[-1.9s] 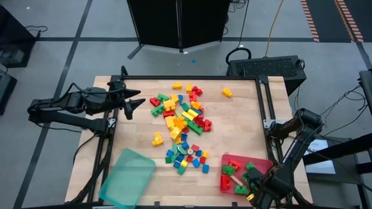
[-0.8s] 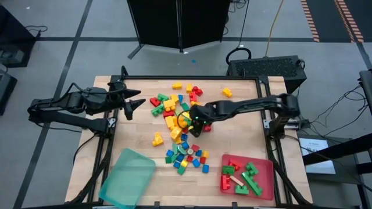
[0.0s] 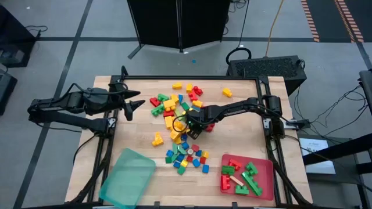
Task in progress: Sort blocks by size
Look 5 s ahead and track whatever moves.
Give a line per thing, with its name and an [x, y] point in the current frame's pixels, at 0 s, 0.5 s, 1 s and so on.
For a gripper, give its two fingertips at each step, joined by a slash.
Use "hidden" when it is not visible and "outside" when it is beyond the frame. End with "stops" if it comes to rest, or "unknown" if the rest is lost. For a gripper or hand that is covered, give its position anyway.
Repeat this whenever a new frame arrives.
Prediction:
large green studded brick: hidden [189, 120] [235, 142] [255, 163] [257, 175] [257, 178] stops
robot's right gripper: [196, 129]/[198, 126] [195, 128]/[197, 125] [241, 152]/[245, 149] [264, 176]/[269, 174] [262, 187]/[267, 185] [249, 185]/[259, 181] [215, 134]/[224, 131] [205, 125]/[214, 124] [206, 129]/[213, 128] [207, 133]/[213, 131] [221, 154]/[228, 151]

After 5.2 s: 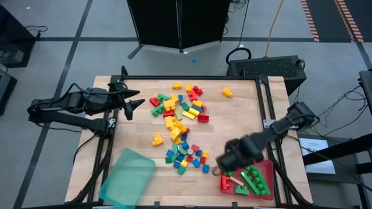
red rectangular brick: [203, 118] [203, 118] [203, 118] [203, 118] [203, 118] [203, 118] [203, 118] [203, 119] [207, 121] [216, 124] hidden
robot's right gripper: [235, 168]/[243, 166] [264, 178]/[273, 178] [266, 181]/[274, 179] [268, 182]/[279, 178] [253, 173]/[264, 170] [212, 123]/[220, 118] [205, 120]/[207, 111] [203, 124]/[205, 116] [207, 125]/[208, 121] [227, 135]/[230, 132] [244, 157]/[248, 154]

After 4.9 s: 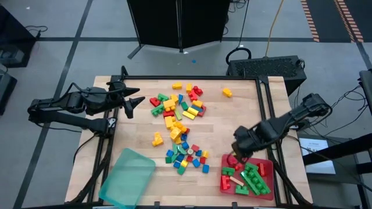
red studded brick: [202, 110] [202, 110] [202, 110] [202, 110] [202, 110] hidden [201, 110] [204, 113] [221, 136] [233, 155] [232, 159]
long blue block: [197, 109] [197, 109] [197, 109] [197, 109] [197, 109] hidden hidden [195, 117] [198, 117] stops
yellow cylinder block: [193, 111] [193, 111] [193, 111] [193, 111] [193, 111] [193, 111] [191, 111] [189, 120] stops
long yellow block: [188, 116] [188, 116] [188, 116] [188, 116] [188, 116] [188, 116] [188, 116] [188, 125] stops
robot's right gripper: [246, 152]/[249, 148] [248, 170]/[251, 167] [240, 178]/[246, 171] [227, 169]/[234, 162] [210, 120]/[219, 119] [197, 111]/[206, 112] [197, 109]/[204, 110] [204, 113]/[204, 114] [212, 128]/[212, 128] [241, 164]/[241, 164] [242, 170]/[246, 168]

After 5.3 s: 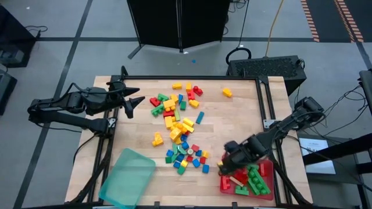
robot's right gripper: [228, 169]/[234, 167] [211, 128]/[217, 124] [200, 116]/[206, 116] [198, 118]/[204, 118] [181, 124]/[183, 120] [201, 116]/[198, 110] [202, 117]/[196, 110] [203, 119]/[196, 113] [202, 120]/[198, 117] [203, 119]/[201, 117] [210, 132]/[210, 129]

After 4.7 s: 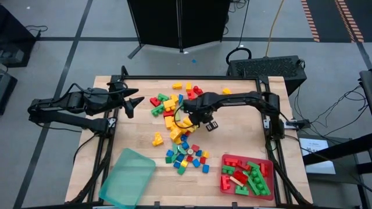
robot's right gripper: [205, 119]/[203, 117] [219, 147]/[220, 144] [235, 176]/[236, 173] [237, 179]/[241, 170] [223, 161]/[227, 153] [186, 121]/[190, 112] [186, 125]/[189, 117] [186, 124]/[189, 118] [186, 122]/[188, 120] [185, 117]/[185, 117] [183, 119]/[186, 112]

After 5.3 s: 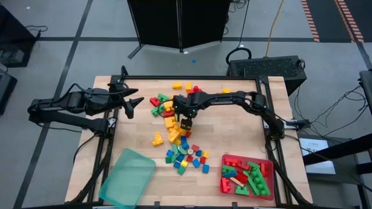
robot's right gripper: [185, 123]/[188, 114] [185, 123]/[187, 117] [188, 121]/[189, 118] [210, 130]/[212, 126] [235, 167]/[238, 163] [233, 175]/[239, 169] [226, 142]/[235, 135] [223, 94]/[231, 87] [224, 94]/[231, 88] [224, 96]/[231, 90] [223, 97]/[230, 92]

